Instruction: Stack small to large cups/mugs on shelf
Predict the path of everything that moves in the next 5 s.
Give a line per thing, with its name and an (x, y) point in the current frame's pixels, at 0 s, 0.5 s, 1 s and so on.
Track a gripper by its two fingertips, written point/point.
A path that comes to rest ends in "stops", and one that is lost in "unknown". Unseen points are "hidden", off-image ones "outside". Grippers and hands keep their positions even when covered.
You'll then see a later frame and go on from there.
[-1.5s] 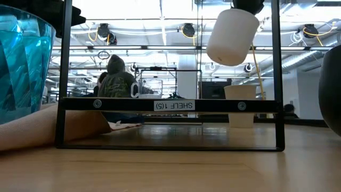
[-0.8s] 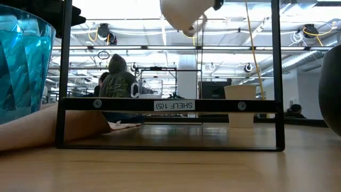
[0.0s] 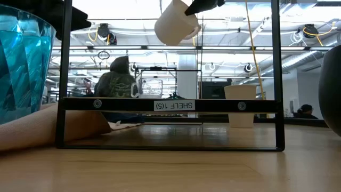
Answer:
white mug: (176, 22) (172, 22) (168, 21) (165, 23) (165, 27) (164, 29) (161, 30) (158, 31) stops
robot's left gripper: (92, 24)/(88, 17) (108, 27)/(110, 22) (123, 25)/(130, 26) (124, 25)/(133, 29) (141, 10)/(149, 8) (143, 16)/(152, 13) (142, 14)/(151, 12) (143, 18)/(152, 17) (144, 22)/(153, 22) (145, 26)/(153, 28) (144, 26)/(151, 29)
robot's right gripper: (187, 15)/(187, 15) (182, 12)/(182, 12) (182, 10)/(182, 10) (175, 16)/(175, 16) (174, 19)/(174, 19) (174, 19)/(174, 19) (167, 23)/(167, 23) stops

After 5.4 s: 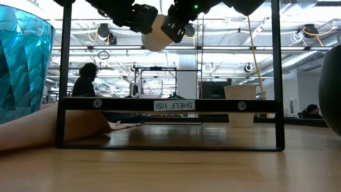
robot's left gripper: (144, 26)/(152, 29) (146, 27)/(150, 29) (148, 27)/(149, 28) (148, 27)/(149, 27) (143, 26)/(150, 29) (140, 21)/(147, 24) (145, 23)/(153, 25) (148, 25)/(155, 27) (147, 26)/(154, 28) (148, 27)/(155, 29) (152, 28)/(152, 28)
robot's right gripper: (166, 22)/(166, 22) (166, 22)/(166, 22) (167, 22)/(167, 22) (167, 22)/(167, 22) (169, 12)/(169, 12) (171, 17)/(171, 17) (167, 20)/(167, 20) (170, 23)/(170, 23) (165, 22)/(165, 22) stops

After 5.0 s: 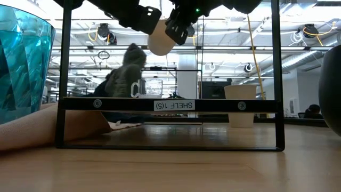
white mug: (163, 37) (163, 38) (161, 32) (166, 27) (166, 24) (163, 20) (166, 20) (178, 16) (192, 6) hidden hidden
robot's left gripper: (152, 28)/(152, 28) (152, 27)/(152, 27) (147, 25)/(148, 26) (146, 16)/(151, 19) (144, 14)/(149, 17) (132, 14)/(138, 18) (141, 9)/(147, 12) outside outside outside outside
robot's right gripper: (166, 24)/(166, 24) (166, 24)/(166, 24) (166, 18)/(166, 18) (172, 13)/(172, 13) (173, 14)/(173, 14) (170, 6)/(170, 6) (172, 15)/(172, 15) (181, 12)/(181, 12) outside outside outside

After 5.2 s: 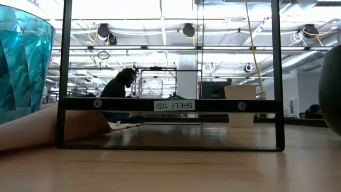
white mug: hidden hidden hidden hidden hidden hidden (205, 0) (202, 0) (189, 0) (175, 1) (179, 5)
robot's left gripper: outside outside outside outside outside outside outside outside outside (199, 3)/(199, 2) (196, 15)/(196, 15)

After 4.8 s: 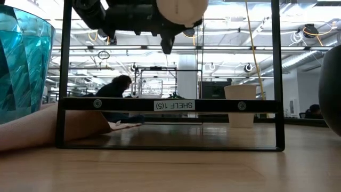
white mug: (182, 3) (172, 9) (163, 16) (151, 24) (143, 30) (132, 23) (121, 8) (114, 9) (134, 36) (141, 53) (147, 69)
robot's left gripper: (201, 17)/(201, 17) (175, 15)/(175, 15) (155, 25)/(155, 25) (134, 27)/(134, 27) (127, 35)/(127, 35) (118, 33)/(119, 33) (125, 2)/(125, 2) (118, 19)/(119, 18) (134, 44)/(134, 44) (140, 59)/(141, 59) (144, 74)/(144, 74)

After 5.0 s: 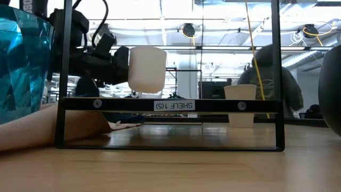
white mug: (147, 69) (147, 80) (147, 85) (148, 85) (149, 84) stops
robot's left gripper: (144, 74)/(144, 74) (143, 81)/(143, 81) (142, 87)/(143, 87) (144, 87)/(146, 86) (146, 84)/(149, 82) (145, 85)/(151, 81) (143, 86)/(148, 83) (131, 58)/(133, 52) (109, 17)/(104, 5) (73, 23)/(64, 11) (73, 19)/(64, 5)
robot's right gripper: outside outside outside outside outside outside outside outside outside outside (248, 1)/(247, 2)

